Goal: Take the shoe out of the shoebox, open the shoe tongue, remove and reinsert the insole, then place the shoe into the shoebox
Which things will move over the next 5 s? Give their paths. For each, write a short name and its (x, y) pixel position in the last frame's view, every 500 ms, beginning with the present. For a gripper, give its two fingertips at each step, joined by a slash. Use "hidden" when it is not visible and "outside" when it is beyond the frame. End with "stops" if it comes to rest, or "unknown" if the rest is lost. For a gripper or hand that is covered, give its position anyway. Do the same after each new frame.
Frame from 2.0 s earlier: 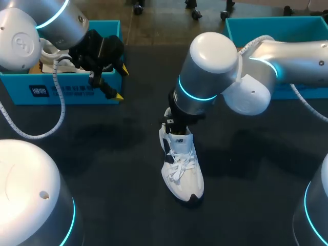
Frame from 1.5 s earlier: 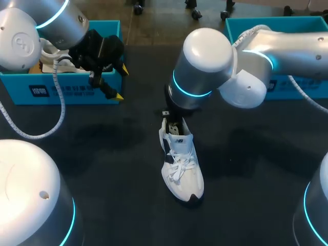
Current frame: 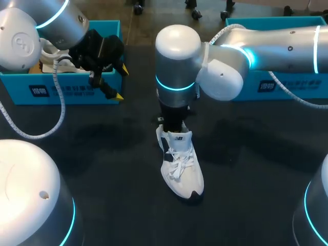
robot's right gripper: (173, 134)/(173, 134) (175, 136)/(175, 136) (176, 139)/(176, 139) (168, 141)/(186, 138) (166, 144)/(193, 140) (165, 143)/(194, 138) (162, 146)/(192, 141) (174, 147)/(183, 146) (178, 142)/(180, 142) (178, 136)/(182, 135) (181, 135)/(185, 135)

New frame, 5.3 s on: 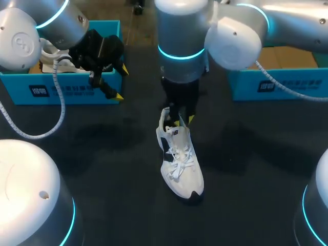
white sneaker with black accents: (180, 156) (180, 156) (180, 156) (180, 156) (180, 156) (180, 155) (181, 153) (181, 151) (184, 143) (195, 111) (206, 82)
robot's right gripper: (178, 126)/(186, 123) (174, 123)/(187, 110) (171, 128)/(179, 104) (172, 126)/(178, 102) (173, 120)/(173, 97) (171, 123)/(169, 101) (171, 124)/(168, 107) (171, 119)/(171, 115) (178, 107)/(178, 103) (189, 74)/(189, 71) (192, 46)/(192, 42)

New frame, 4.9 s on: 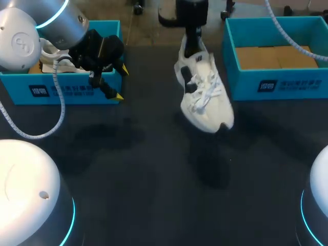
white sneaker with black accents: (203, 87) (216, 65) (224, 56) (237, 54) (271, 52) (303, 46) (310, 46) (314, 45) (324, 43) (326, 44) (323, 44)
robot's right gripper: (192, 51)/(191, 48) (199, 28)/(197, 24) (200, 25)/(199, 22) (205, 21)/(204, 17) (247, 17)/(246, 14) (282, 13)/(280, 9) (290, 12)/(288, 9) (292, 11)/(291, 7) (312, 9)/(311, 5) (323, 11)/(323, 8) outside

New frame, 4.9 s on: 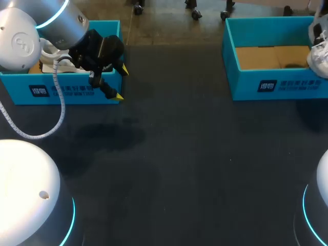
white sneaker with black accents: (326, 45) (311, 40) (302, 30) (299, 25) (298, 23) (297, 26) (293, 33) (290, 41) (287, 46) (286, 51) (287, 57)
robot's right gripper: outside outside outside outside outside outside outside outside (327, 39)/outside (324, 48)/outside (326, 56)/outside

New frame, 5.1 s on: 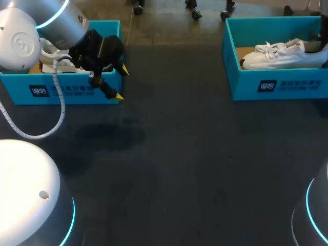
white sneaker with black accents: (287, 58) (290, 62) (291, 68) (291, 71) stops
robot's left gripper: (125, 76)/(121, 98) (125, 76)/(121, 98) (125, 76)/(121, 98) (125, 76)/(121, 98) (125, 76)/(121, 98) (125, 76)/(121, 98) (125, 76)/(121, 98) (121, 66)/(119, 89) (110, 56)/(104, 80) (93, 45)/(76, 65) (83, 41)/(59, 53)
robot's right gripper: (326, 58)/outside outside outside (325, 74)/outside (316, 68)/outside (312, 52)/outside (300, 50)/(327, 51) stops

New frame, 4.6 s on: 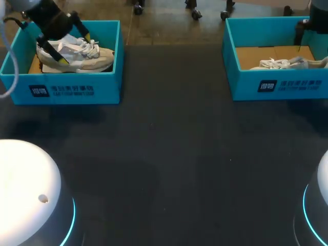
robot's left gripper: (89, 44)/(70, 63) (83, 40)/(59, 53) (81, 36)/(56, 44) (66, 28)/(42, 29) (57, 30)/(35, 28) (56, 30)/(35, 27) (52, 34)/(33, 30) (47, 42)/(30, 37) (50, 50)/(30, 46) (50, 57)/(33, 54) (44, 57)/(38, 55)

